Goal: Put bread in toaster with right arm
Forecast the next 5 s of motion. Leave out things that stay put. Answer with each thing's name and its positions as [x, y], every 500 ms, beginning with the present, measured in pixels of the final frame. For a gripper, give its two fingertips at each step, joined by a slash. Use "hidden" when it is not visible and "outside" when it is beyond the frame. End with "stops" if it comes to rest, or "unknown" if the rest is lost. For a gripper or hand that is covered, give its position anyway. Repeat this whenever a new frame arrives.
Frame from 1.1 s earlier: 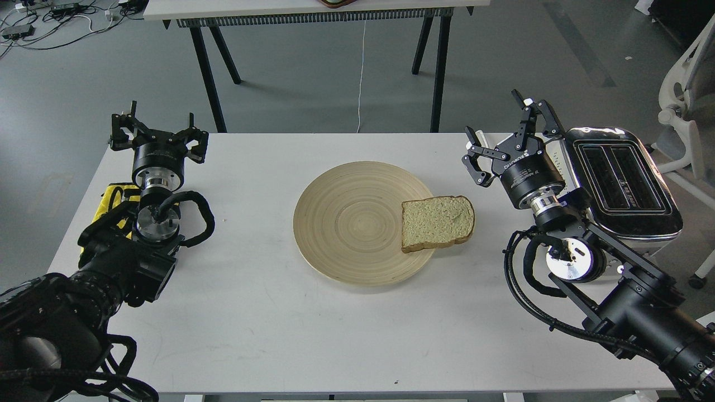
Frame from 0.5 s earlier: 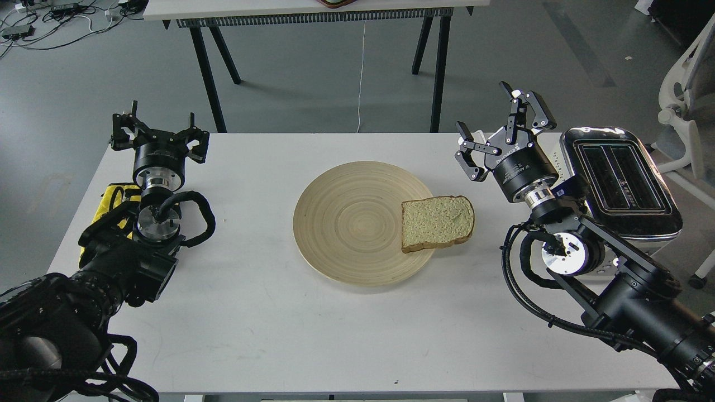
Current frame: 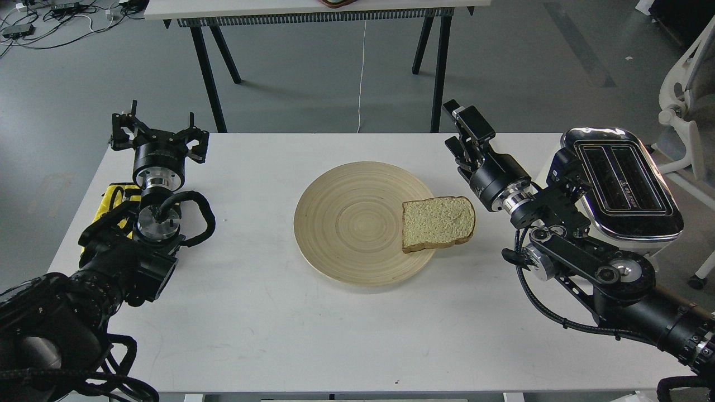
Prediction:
slice of bread: [437, 223] [437, 223] [437, 223] [437, 223] [437, 223] [435, 221] [433, 218] [497, 164] [583, 101] [653, 121] [676, 148]
robot's right gripper: [447, 106]/[449, 138] [452, 149]/[469, 172] [458, 171]/[476, 195] [461, 197]/[481, 218] [456, 210]/[469, 223] [458, 212]/[464, 217] [455, 204]/[456, 204] [474, 143]/[474, 143] [618, 69]/[618, 69] [691, 107]/[691, 107] [707, 129]/[707, 129]

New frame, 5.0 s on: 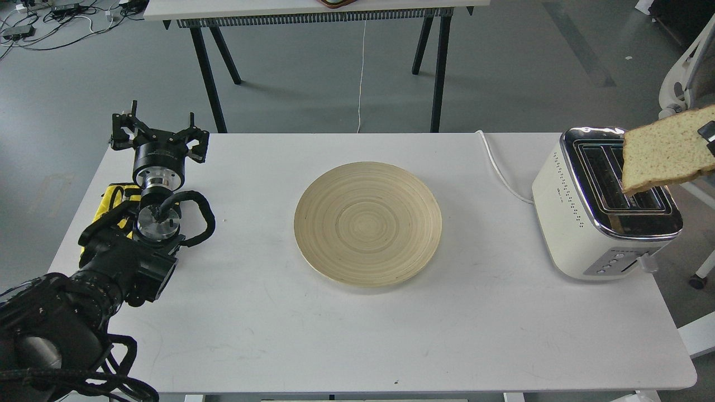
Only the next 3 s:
slice of bread: [676, 148] [664, 162] [650, 161] [629, 165] [608, 172] stops
robot's right gripper: [707, 129]/[707, 129] [694, 141]/[694, 141] [672, 138]/[673, 139] [654, 146]/[658, 148] [617, 142]/[645, 159] [605, 76]/[611, 111] [506, 83]/[481, 129]

